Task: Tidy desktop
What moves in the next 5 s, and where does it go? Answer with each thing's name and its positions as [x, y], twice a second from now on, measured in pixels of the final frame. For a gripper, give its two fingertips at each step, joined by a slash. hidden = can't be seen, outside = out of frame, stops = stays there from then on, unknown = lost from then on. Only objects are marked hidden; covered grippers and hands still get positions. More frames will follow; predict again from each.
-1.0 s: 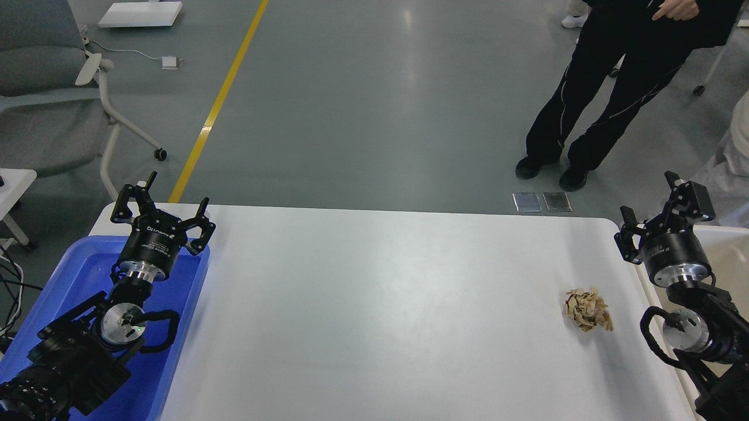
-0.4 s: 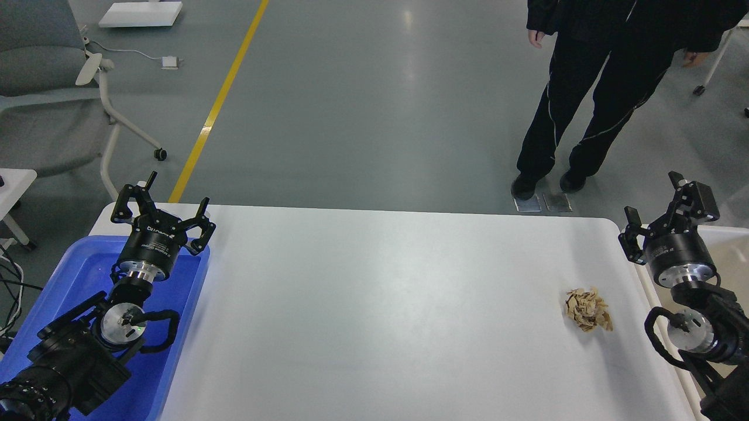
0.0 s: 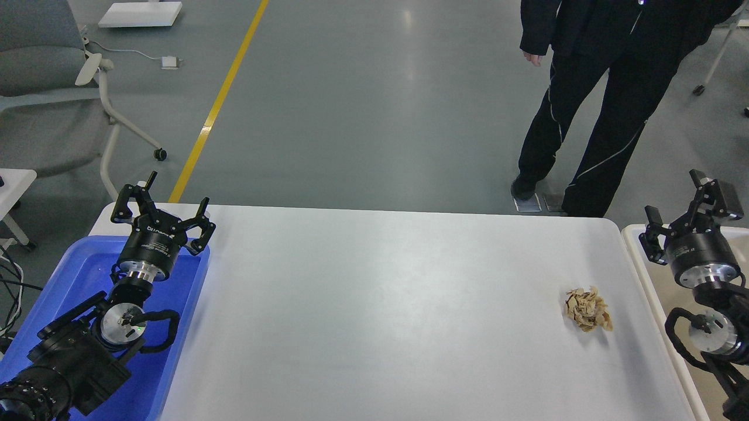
crumpled brown paper ball: [588, 310] [588, 310] [588, 310] [588, 310] [588, 310] [588, 310] [588, 310] [588, 310] [587, 309] [586, 307] [593, 291]
robot's right gripper: [704, 170]/[662, 201] [703, 165]/[661, 197] [685, 152]/[649, 187] [627, 155]/[639, 188] [596, 223]/[636, 218] [562, 266]/[596, 246] [556, 295]/[589, 274] [554, 301]/[587, 280] [552, 304]/[581, 285] [569, 296]/[570, 296] [579, 284]/[579, 284]

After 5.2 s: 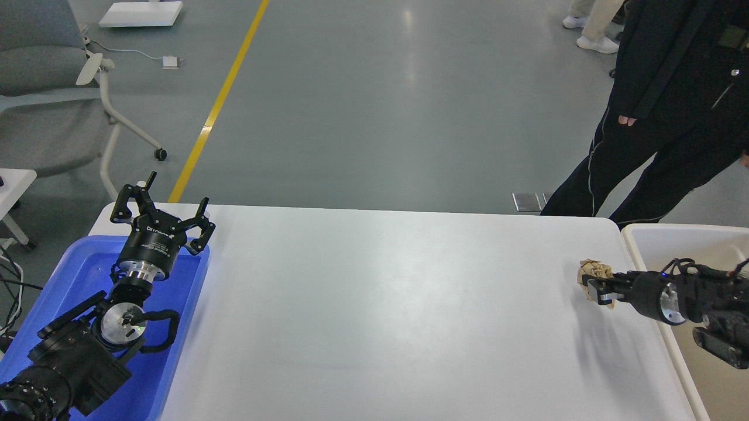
crumpled brown paper ball: [597, 281] [600, 219] [655, 150] hidden hidden hidden [728, 311] [709, 316] hidden hidden hidden
robot's right gripper: [583, 267]/[583, 267] [588, 205]/[588, 205] [657, 124]/[657, 124] outside outside outside outside [740, 277]/outside [730, 273]/outside outside outside

